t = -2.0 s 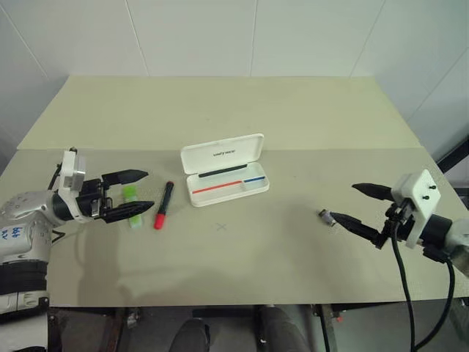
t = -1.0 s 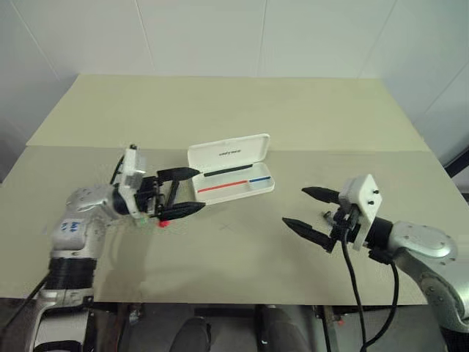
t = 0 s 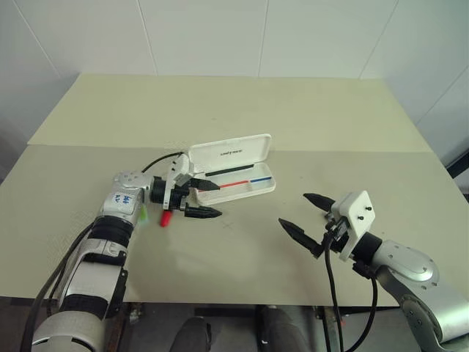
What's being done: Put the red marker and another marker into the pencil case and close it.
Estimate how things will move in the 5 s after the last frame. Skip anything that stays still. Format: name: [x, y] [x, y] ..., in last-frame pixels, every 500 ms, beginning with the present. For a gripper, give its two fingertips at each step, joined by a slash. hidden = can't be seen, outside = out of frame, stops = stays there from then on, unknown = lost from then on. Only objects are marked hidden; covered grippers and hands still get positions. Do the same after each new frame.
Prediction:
white pencil case: [232, 169] [232, 169] [229, 167] [234, 168] [240, 174] [246, 183] [251, 192] [251, 205] [249, 215] [251, 231] [256, 218]
left gripper: [221, 188]/[223, 213] [224, 194]/[224, 219] [221, 194]/[222, 205] [221, 194]/[224, 199] [223, 200]/[225, 206] [224, 210]/[226, 216] [226, 219]/[227, 227] [224, 231]/[225, 238] [221, 240]/[221, 246] [224, 247]/[220, 263] [229, 226]/[223, 260]
right gripper: [303, 194]/[278, 219] [303, 194]/[278, 218] [304, 194]/[279, 217] [308, 191]/[283, 216] [325, 203]/[303, 231] [344, 218]/[325, 252] [363, 234]/[348, 273] [365, 237]/[350, 275] [368, 236]/[351, 274] [371, 232]/[352, 268] [369, 232]/[351, 267]

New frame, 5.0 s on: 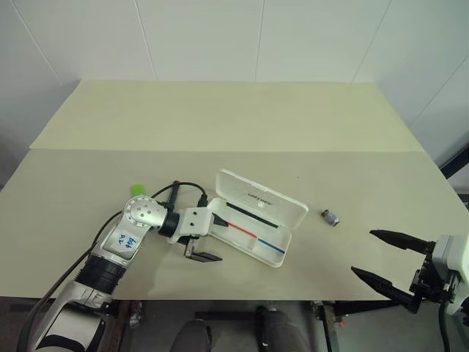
black marker with red cap: [170, 203] [170, 205] [170, 205] [170, 205] [171, 204] [174, 204] [174, 204] [174, 204] [178, 202] [181, 203] [182, 199]
green highlighter: [139, 205] [139, 206] [139, 206] [139, 206] [140, 206] [141, 205] [144, 204] [145, 203] [148, 202] [149, 203] [144, 205]
small gray eraser: [331, 218] [335, 221] [333, 220] [333, 220] [335, 221] [340, 223] [341, 224] [341, 224] [341, 224] [341, 224] [335, 221]
left gripper: [229, 226]/[223, 260] [231, 227]/[226, 264] [233, 219]/[231, 256] [250, 170]/[252, 213] [223, 144]/[236, 179] [177, 144]/[202, 165] [154, 165]/[187, 174] [155, 190]/[188, 196] [158, 197]/[191, 200] [170, 199]/[194, 201] [179, 195]/[188, 198]
right gripper: [369, 232]/[351, 267] [370, 227]/[351, 262] [368, 224]/[350, 257] [364, 216]/[345, 251] [344, 205]/[327, 245] [317, 196]/[303, 239] [303, 218]/[294, 267] [328, 240]/[316, 284] [339, 244]/[325, 283] [347, 239]/[331, 276] [350, 235]/[333, 271]

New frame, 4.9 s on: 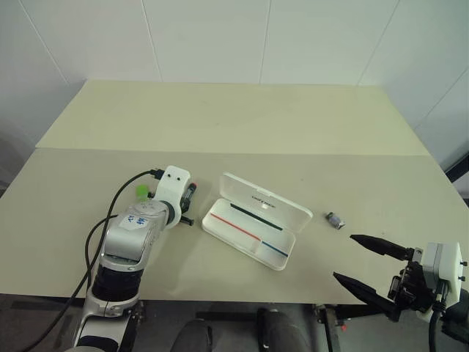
black marker with red cap: [184, 205] [176, 178] [199, 129] [220, 151] [236, 182] [248, 208] [256, 223] stops
left gripper: [180, 200]/[190, 202] [173, 175]/[182, 178] [200, 122]/[206, 129] [230, 143]/[232, 156] [250, 176]/[248, 190] [259, 204]/[255, 215] [263, 220]/[259, 229] [266, 219]/[258, 234] [276, 211]/[258, 245] [284, 219]/[263, 261] [287, 153]/[285, 205]
right gripper: [350, 236]/[333, 273] [353, 230]/[335, 266] [363, 227]/[343, 262] [363, 227]/[340, 261] [362, 227]/[338, 259] [361, 228]/[336, 258] [359, 228]/[334, 258] [359, 229]/[334, 258] [359, 227]/[333, 256] [358, 226]/[333, 255] [344, 209]/[322, 245]

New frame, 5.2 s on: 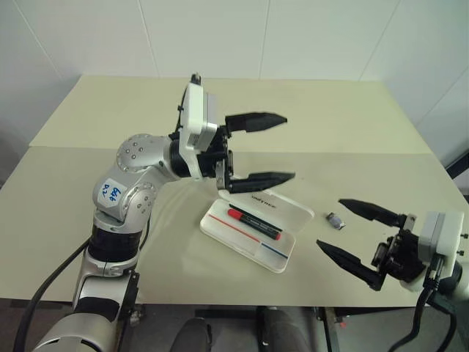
green highlighter: hidden [144, 205] [144, 204] [146, 204] [147, 203] [147, 203] [148, 202] [149, 203] [147, 204] [149, 192] [195, 165]
small gray eraser: [337, 222] [339, 224] [340, 224] [341, 225] [341, 225] [342, 225] [343, 225] [342, 224] [346, 226] [342, 224] [340, 222]
left gripper: [287, 120]/[295, 175] [205, 98]/[239, 121] [130, 145]/[176, 140] [92, 189]/[139, 171] [99, 205]/[143, 186] [113, 211]/[154, 189] [124, 211]/[162, 191] [131, 208]/[162, 191] [141, 200]/[154, 194] [143, 188]/[157, 183] [195, 157]/[205, 163]
right gripper: [338, 201]/[317, 241] [312, 207]/[300, 252] [307, 216]/[301, 260] [304, 217]/[302, 258] [304, 219]/[300, 259] [306, 221]/[300, 260] [313, 227]/[306, 266] [331, 234]/[322, 272] [332, 228]/[322, 266] [333, 225]/[322, 263] [336, 227]/[323, 264]

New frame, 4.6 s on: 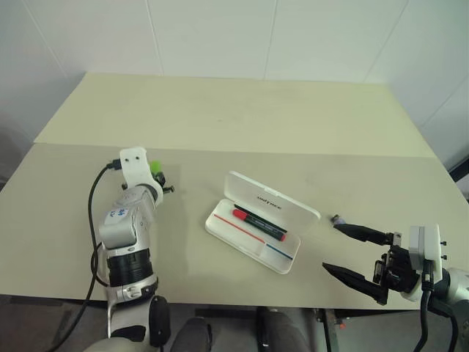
green highlighter: [152, 183] [206, 161] [238, 168] [232, 210] [228, 230] [231, 234] [228, 234] stops
left gripper: [147, 177]/[161, 172] [207, 152]/[216, 160] [246, 158]/[247, 176] [246, 204]/[239, 221] [241, 227]/[233, 240] [245, 227]/[236, 242] [251, 215]/[235, 244] [258, 216]/[240, 249] [265, 215]/[245, 253] [272, 211]/[254, 253] [284, 199]/[273, 247]
right gripper: [333, 226]/[322, 263] [337, 227]/[323, 264] [340, 227]/[323, 264] [338, 227]/[320, 262] [337, 228]/[317, 262] [337, 229]/[317, 262] [336, 228]/[316, 261] [334, 226]/[314, 260] [332, 225]/[313, 259] [334, 222]/[314, 254] [342, 212]/[320, 239]

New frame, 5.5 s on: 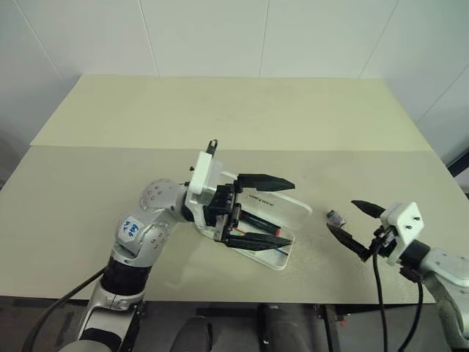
small gray eraser: [336, 219] [336, 219] [332, 217] [329, 216] [329, 217] [330, 219] [332, 218] [335, 217] [338, 216] [343, 181] [339, 142]
left gripper: [295, 186]/[292, 242] [308, 189]/[308, 237] [280, 183]/[274, 227] [240, 183]/[231, 225] [234, 179]/[226, 220] [244, 166]/[238, 207] [243, 157]/[237, 198] [244, 152]/[238, 193] [245, 147]/[239, 189] [250, 146]/[243, 187] [254, 142]/[245, 185]
right gripper: [351, 201]/[326, 224] [343, 202]/[319, 220] [337, 202]/[312, 218] [335, 203]/[310, 217] [337, 205]/[310, 218] [339, 208]/[311, 220] [340, 209]/[317, 219] [341, 210]/[324, 217] [342, 211]/[331, 216] [346, 176]/[336, 182] [343, 136]/[332, 144]

